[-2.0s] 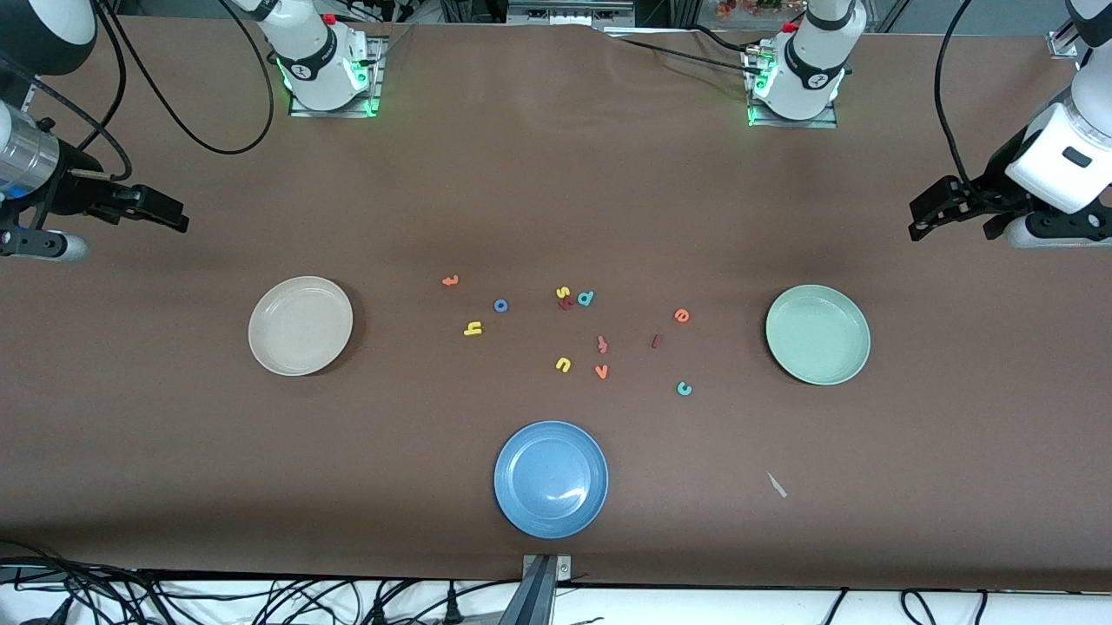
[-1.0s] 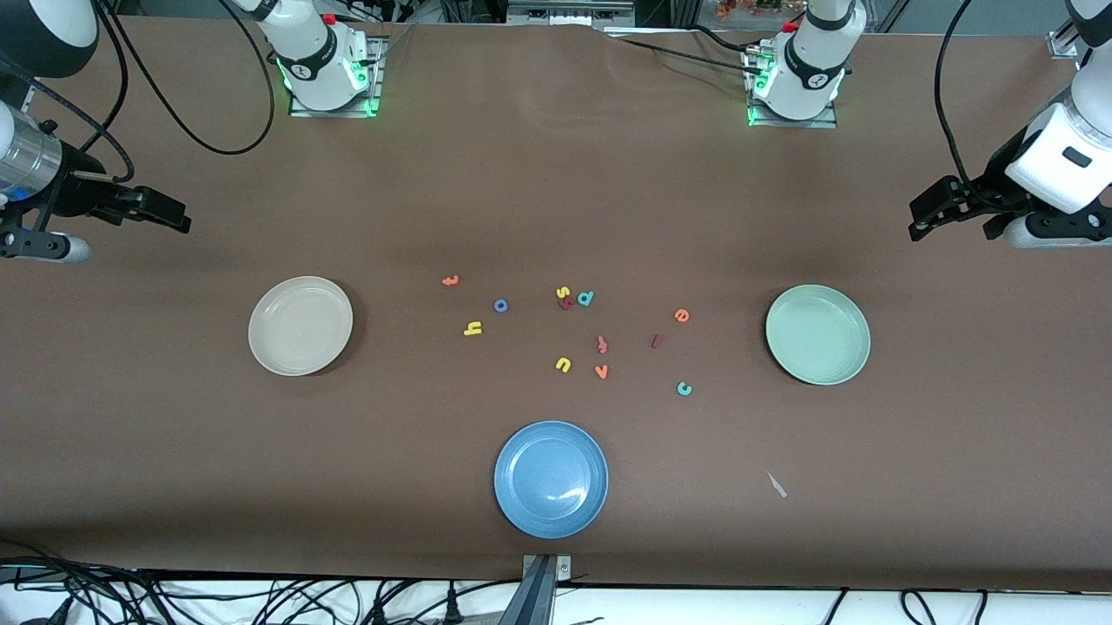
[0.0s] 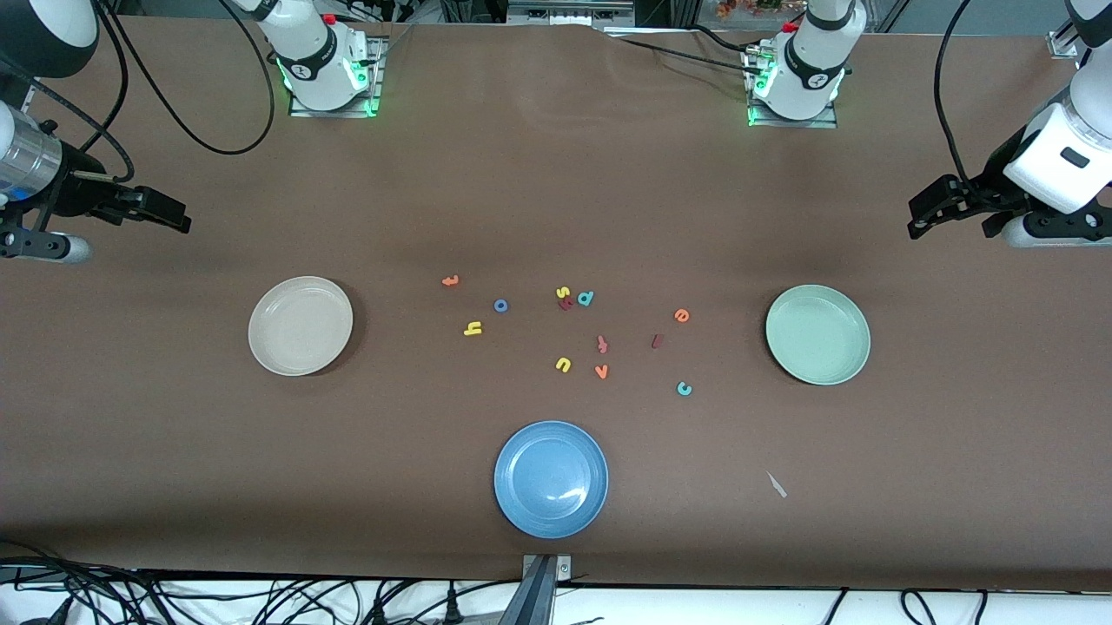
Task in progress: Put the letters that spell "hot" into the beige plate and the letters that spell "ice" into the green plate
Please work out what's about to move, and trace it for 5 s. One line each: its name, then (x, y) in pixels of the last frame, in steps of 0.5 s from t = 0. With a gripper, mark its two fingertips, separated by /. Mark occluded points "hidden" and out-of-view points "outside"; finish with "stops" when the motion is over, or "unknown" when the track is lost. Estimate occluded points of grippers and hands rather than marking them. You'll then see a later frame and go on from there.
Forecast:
robot's left gripper: (913, 231)/(981, 230) (913, 231)/(981, 230) (913, 231)/(981, 230) (913, 231)/(981, 230) (913, 230)/(981, 229) (913, 230)/(981, 229) (913, 230)/(981, 228) (913, 230)/(980, 228) (881, 236)/(947, 238) (776, 292)/(833, 301) (698, 357)/(747, 369)
robot's right gripper: (125, 220)/(186, 227) (125, 220)/(187, 227) (126, 220)/(187, 227) (155, 231)/(214, 236) (236, 230)/(293, 234) (333, 246)/(383, 251) (397, 252)/(441, 258) (422, 264)/(465, 267) (425, 276)/(467, 277) (428, 280)/(464, 280) (436, 282)/(460, 282)

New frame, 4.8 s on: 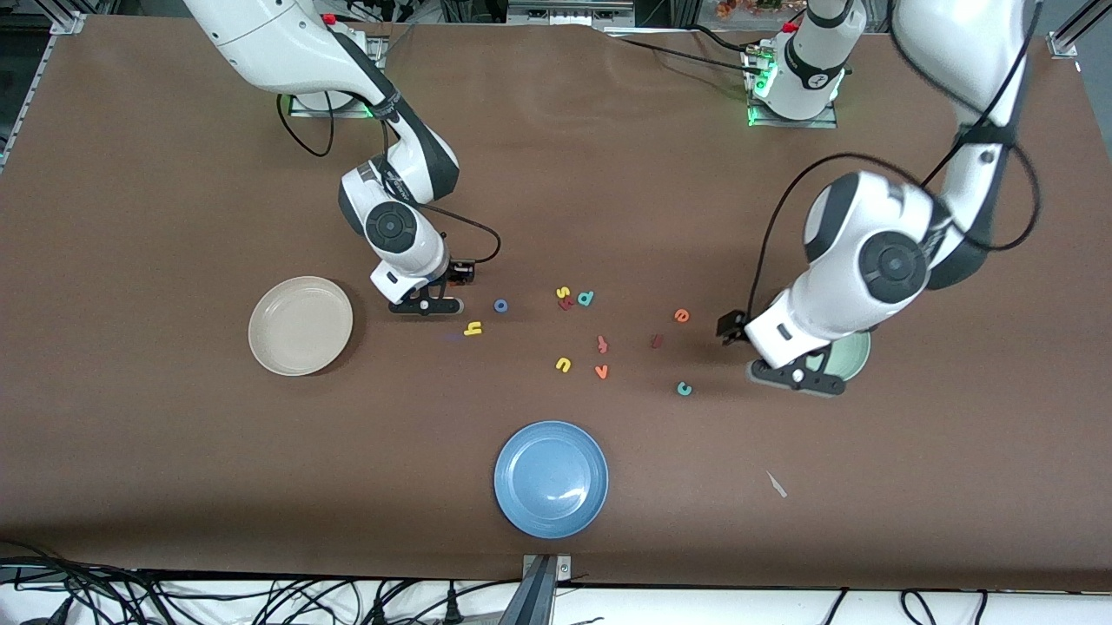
teal letter c: (685, 389) hidden hidden hidden hidden hidden hidden hidden (810, 345) stops
robot's left gripper: (728, 339)/(780, 350) (664, 373)/(710, 390) (661, 376)/(702, 395) (672, 385)/(687, 392) (687, 378)/(699, 384) (783, 349)/(796, 353) (799, 335)/(822, 343) (778, 317)/(824, 333) (698, 307)/(744, 317) (665, 312)/(706, 323) (668, 312)/(701, 323)
robot's right gripper: (433, 282)/(460, 282) (439, 281)/(460, 281) (443, 281)/(458, 282) (442, 283)/(457, 283) (359, 292)/(375, 290) (300, 309)/(317, 305) (284, 317)/(322, 309) (331, 302)/(371, 318) (427, 309)/(452, 346) (447, 317)/(466, 356) (463, 310)/(481, 349)

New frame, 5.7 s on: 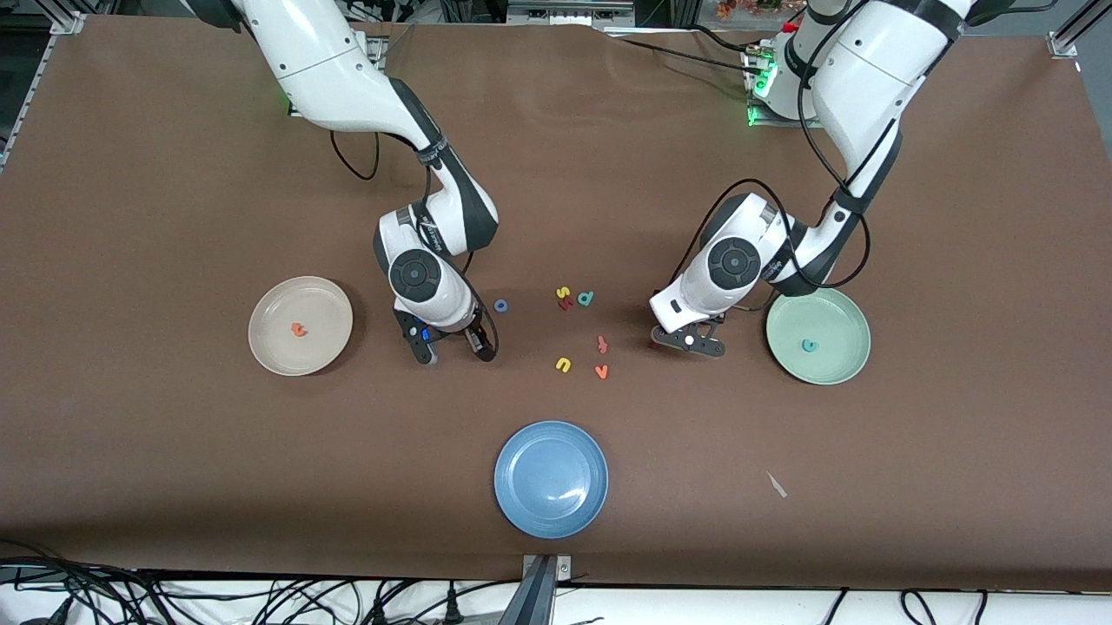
robot's left gripper: (671, 314)/(685, 318) (680, 318)/(693, 321) (759, 328)/(773, 332) (787, 320)/(806, 326) (745, 319)/(792, 337) (661, 333)/(702, 359) (637, 335)/(676, 356) (643, 337)/(668, 349) (658, 345)/(661, 347) (698, 353)/(701, 355) (782, 348)/(785, 349)
robot's right gripper: (468, 311)/(486, 347) (475, 325)/(483, 340) (475, 327)/(482, 338) (405, 313)/(416, 320) (320, 294)/(333, 297) (298, 295)/(319, 298) (361, 286)/(406, 296) (429, 281)/(474, 290) (474, 297)/(517, 304) (479, 304)/(521, 310) (487, 304)/(516, 307)

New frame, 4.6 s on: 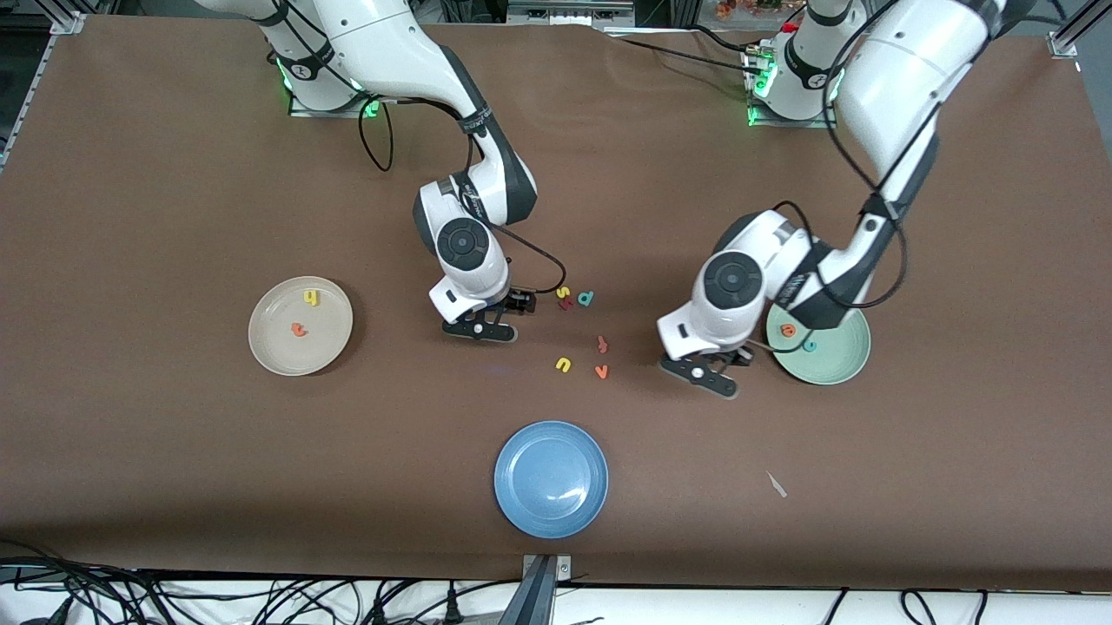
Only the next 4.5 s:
robot's left gripper: (711, 354)/(715, 355) (788, 345)/(792, 347) (805, 328)/(808, 329) (805, 320)/(817, 325) (805, 312)/(853, 329) (823, 305)/(886, 321) (879, 254)/(954, 266) (899, 229)/(974, 235) (896, 212)/(965, 217) (901, 210)/(970, 213)
robot's right gripper: (480, 305)/(520, 310) (487, 303)/(516, 307) (493, 305)/(508, 307) (490, 303)/(503, 304) (384, 306)/(398, 305) (301, 311)/(315, 308) (300, 307)/(346, 305) (305, 302)/(358, 304) (223, 298)/(280, 298) (109, 213)/(173, 215)

